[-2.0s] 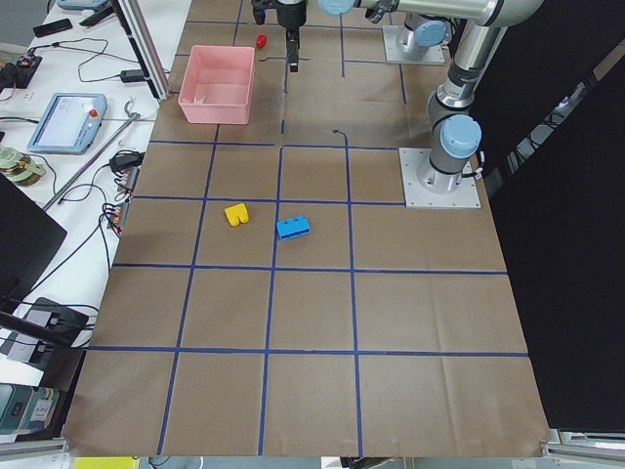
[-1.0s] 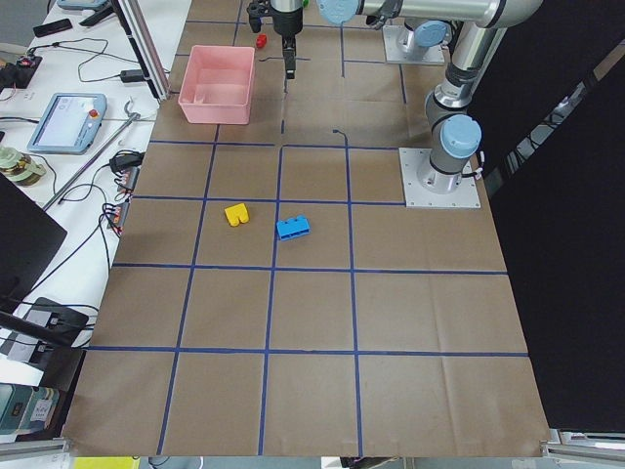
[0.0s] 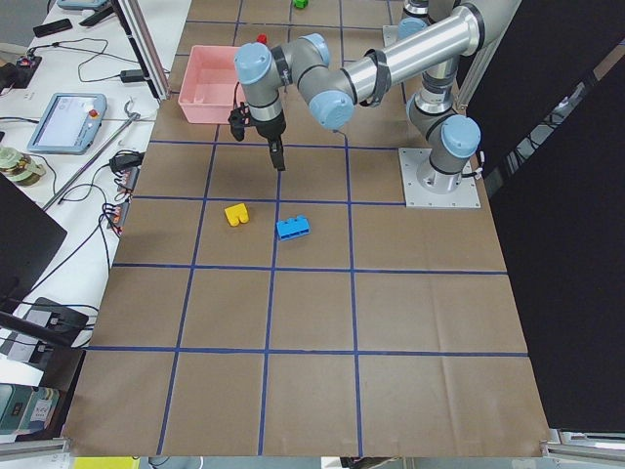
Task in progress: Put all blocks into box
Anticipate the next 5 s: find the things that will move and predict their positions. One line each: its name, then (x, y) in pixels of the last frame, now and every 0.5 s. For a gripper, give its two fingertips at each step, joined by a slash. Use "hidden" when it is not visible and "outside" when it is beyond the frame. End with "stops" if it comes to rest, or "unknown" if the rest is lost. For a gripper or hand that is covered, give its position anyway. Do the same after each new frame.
blue block: (293, 228) (293, 228) (293, 228) (293, 228) (290, 229) (284, 225) (271, 201) (256, 160) (240, 117) (228, 83) (233, 96)
robot's left gripper: (281, 171)/(279, 147) (278, 216)/(277, 191) (286, 229)/(284, 205) (292, 238)/(290, 214) (293, 238)/(292, 219) (287, 226)/(286, 221) (274, 203)/(274, 200) (247, 153)/(248, 151) (226, 102)/(227, 100) (229, 82)/(231, 80) (223, 85)/(235, 73)
robot's right gripper: outside outside outside outside (294, 4)/outside (297, 6)/outside (297, 3)/outside outside outside outside outside

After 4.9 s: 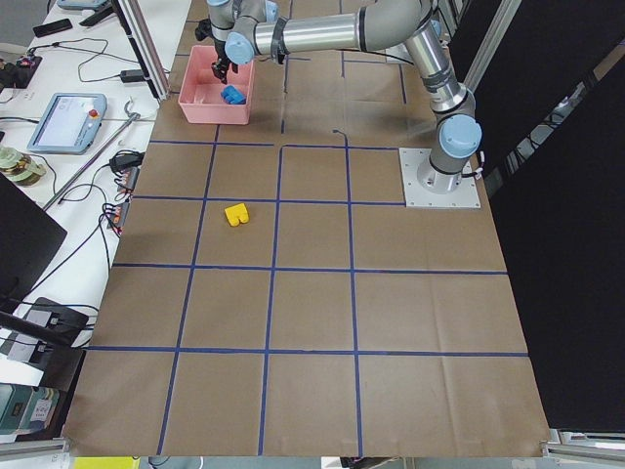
yellow block: (236, 214) (236, 214) (236, 214) (236, 214) (237, 215) (238, 217) (235, 196) (228, 158) (222, 119) (218, 86) hidden
green block: hidden hidden (224, 60) (219, 68) (214, 77) (214, 77) hidden hidden hidden hidden hidden
robot's left gripper: (225, 83)/(235, 73) (217, 116)/(228, 97) (229, 175)/(237, 153) (234, 204)/(236, 181) (236, 231)/(237, 209) (236, 232)/(237, 212) (236, 225)/(236, 209) (224, 184)/(226, 168) (216, 118)/(222, 105) (214, 93)/(218, 81) (222, 85)/(229, 68)
robot's right gripper: outside (233, 13)/(236, 4) (223, 54)/(226, 45) (218, 70)/(222, 58) (222, 41)/(228, 29) (239, 4)/outside (246, 12)/(252, 0) (249, 27)/(257, 15) (255, 38)/(264, 27) (254, 45)/(263, 34) (257, 49)/(266, 38)

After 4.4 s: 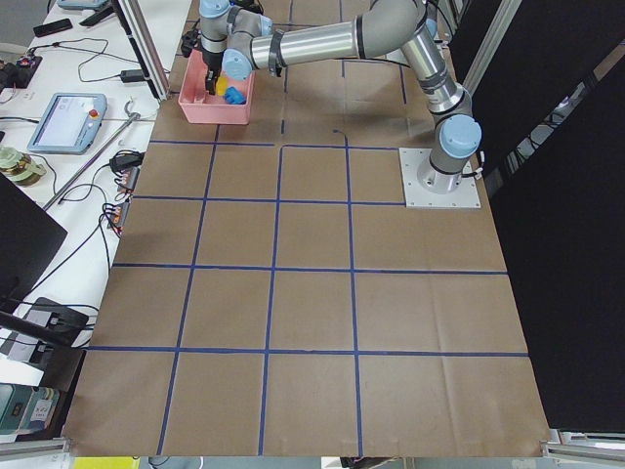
red block: hidden hidden hidden hidden hidden hidden (228, 40) (232, 56) (236, 72) (238, 80) (238, 80)
robot's left gripper: (213, 94)/(217, 81) (221, 86)/(227, 70) (235, 82)/(240, 64) (262, 81)/(265, 63) (273, 72)/(276, 54) (278, 67)/(281, 48) stops
robot's right gripper: (254, 44)/(263, 33) (257, 49)/(265, 38) (259, 50)/(266, 41) (256, 45)/(262, 38) (242, 22)/(248, 16) (229, 17)/(234, 10) (226, 53)/(231, 45) (224, 75)/(228, 65) (224, 62)/(230, 50) (237, 31)/(243, 18) (258, 10)/outside

